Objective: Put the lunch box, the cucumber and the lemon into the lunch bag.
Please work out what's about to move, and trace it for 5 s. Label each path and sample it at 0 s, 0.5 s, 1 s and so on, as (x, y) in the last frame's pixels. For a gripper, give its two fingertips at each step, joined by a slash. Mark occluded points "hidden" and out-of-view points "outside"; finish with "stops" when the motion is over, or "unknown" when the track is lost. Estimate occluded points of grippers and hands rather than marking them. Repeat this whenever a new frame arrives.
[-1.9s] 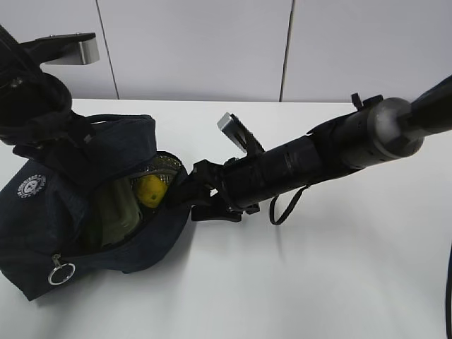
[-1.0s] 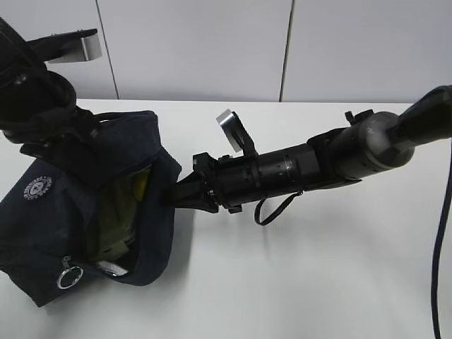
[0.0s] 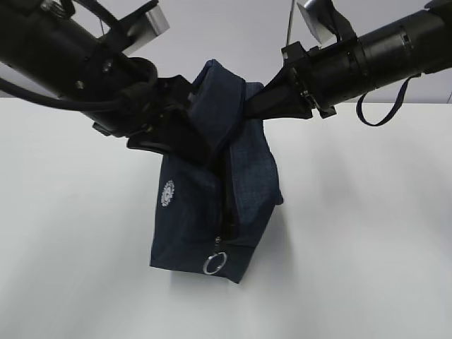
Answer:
navy lunch bag: (215, 177) (235, 182) (237, 187) (234, 192) (232, 196) stops
robot's left gripper: (203, 157)/(204, 157) (226, 168)/(227, 167) (219, 170)/(231, 168) (196, 175)/(221, 174) (156, 132)/(180, 134) (116, 68)/(141, 72) (95, 44)/(120, 48) (38, 64)/(63, 73) outside/(20, 117) outside/(20, 119) outside/(17, 116)
robot's right gripper: (248, 112)/(248, 112) (264, 119)/(264, 119) (256, 118)/(266, 123) (249, 104)/(262, 113) (264, 32)/(280, 40) outside outside outside outside outside outside

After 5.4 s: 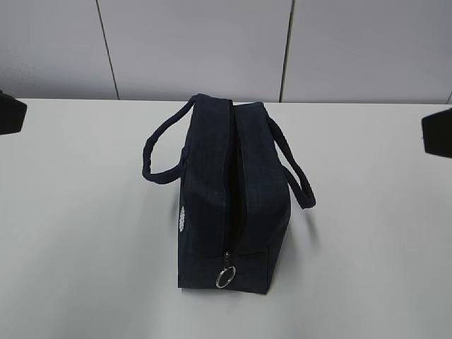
navy lunch bag: (232, 196) (232, 196) (232, 196) (232, 196) (234, 195) (236, 194) (239, 193) (242, 192) (241, 193) (236, 197) (236, 207)
pale green lunch box: hidden hidden hidden hidden hidden hidden hidden (256, 196) (255, 198) (250, 205) (249, 216)
robot's left gripper: outside/(15, 115) outside/(15, 117) outside outside outside outside outside outside outside outside outside
robot's right gripper: (425, 139)/outside (304, 233)/(325, 197) (227, 258)/(254, 235) (214, 277)/(245, 267) (205, 274)/(237, 273) (205, 269)/(235, 272) (210, 276)/(237, 280) (224, 275)/(225, 275) (222, 295)/(222, 295) (219, 291)/(219, 291) (230, 311)/(230, 311)

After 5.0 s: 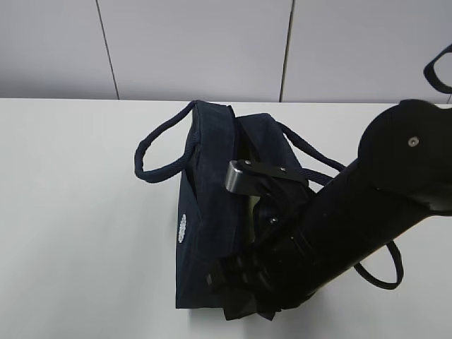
navy lunch bag: (235, 206) (240, 215) (241, 217) (235, 205) (232, 197) (232, 195) (234, 193) (236, 186) (238, 182) (240, 179) (231, 177)
pale green lunch box: (249, 215) (254, 227) (255, 230) (246, 216) (242, 208) (242, 207) hidden hidden hidden hidden hidden
robot's left gripper: outside (30, 151)/(46, 160) (105, 205)/(117, 220) (137, 233)/(149, 255) (170, 248)/(181, 268) (190, 247)/(202, 263) (201, 256)/(202, 256) (203, 247)/(203, 247) (207, 241)/(207, 241) (210, 243)/(210, 243) (198, 248)/(198, 248)
robot's right gripper: (228, 309)/(228, 308) (247, 325)/(247, 325) (253, 326)/(253, 326) (234, 281)/(234, 281) (230, 268)/(230, 268) (229, 265)/(229, 265) (227, 268)/(227, 268) (217, 251)/(217, 251) (230, 230)/(230, 230) (243, 226)/(243, 226) (230, 232)/(230, 232)

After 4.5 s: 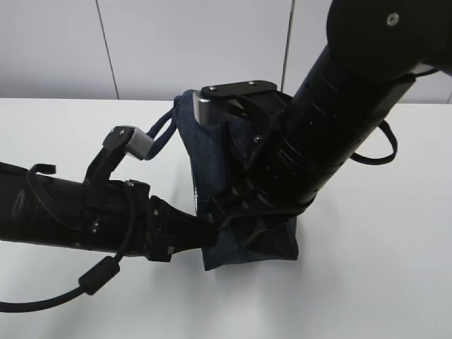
navy lunch bag: (240, 179) (231, 177) (227, 177) (225, 182) (227, 186) stops
robot's left gripper: (210, 243)/(210, 243) (199, 248)/(199, 248) (193, 248)/(193, 249) (185, 254)/(186, 255) stops
robot's right gripper: (243, 226)/(243, 226) (231, 232)/(231, 232) (220, 229)/(227, 225) (218, 247)/(235, 240) (233, 251)/(251, 247) (204, 260)/(223, 253) (203, 274)/(221, 267) (199, 274)/(214, 267) (189, 265)/(203, 258) (200, 258)/(200, 258) (199, 246)/(199, 246)

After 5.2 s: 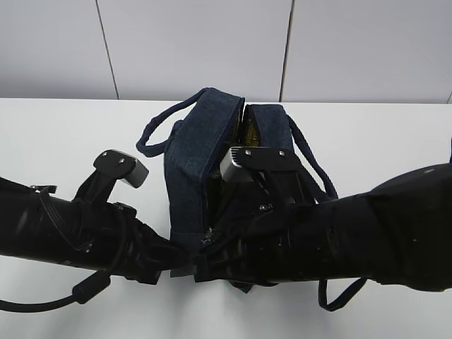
navy lunch bag: (227, 186) (227, 186) (226, 188) (224, 189) (222, 193) (218, 199) (215, 200) (217, 199) (229, 199) (233, 203) (230, 205)
robot's left gripper: (188, 256)/(188, 256) (187, 256)/(187, 256) (187, 256)/(187, 256) (186, 257)/(187, 257) (183, 266)/(183, 266) (184, 284)/(185, 284) (181, 295)/(181, 295) (187, 287)/(187, 288) (190, 273)/(193, 275) (196, 261)/(213, 277) (191, 216)/(210, 232)
robot's right gripper: (204, 258)/(204, 258) (197, 240)/(197, 240) (202, 219)/(202, 219) (202, 170)/(202, 170) (216, 142)/(216, 142) (211, 129)/(211, 129) (210, 117)/(210, 117) (207, 119)/(207, 119) (220, 147)/(220, 147) stops

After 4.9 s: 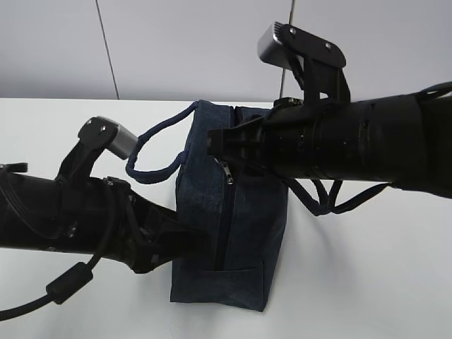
robot's left gripper: (188, 226)/(207, 242) (196, 198)/(205, 204) (201, 200)/(201, 200) (201, 203)/(201, 203) (201, 214)/(201, 214) (196, 217)/(201, 220) (195, 214)/(214, 225) (170, 173)/(184, 168) (172, 146)/(186, 136) (187, 173)/(200, 163) (202, 173)/(203, 172)
robot's right gripper: (221, 148)/(221, 148) (218, 148)/(218, 148) (219, 148)/(219, 148) (239, 130)/(239, 130) (241, 121)/(241, 121) (238, 119)/(238, 119) (241, 114)/(241, 114) (239, 114)/(239, 114) stops

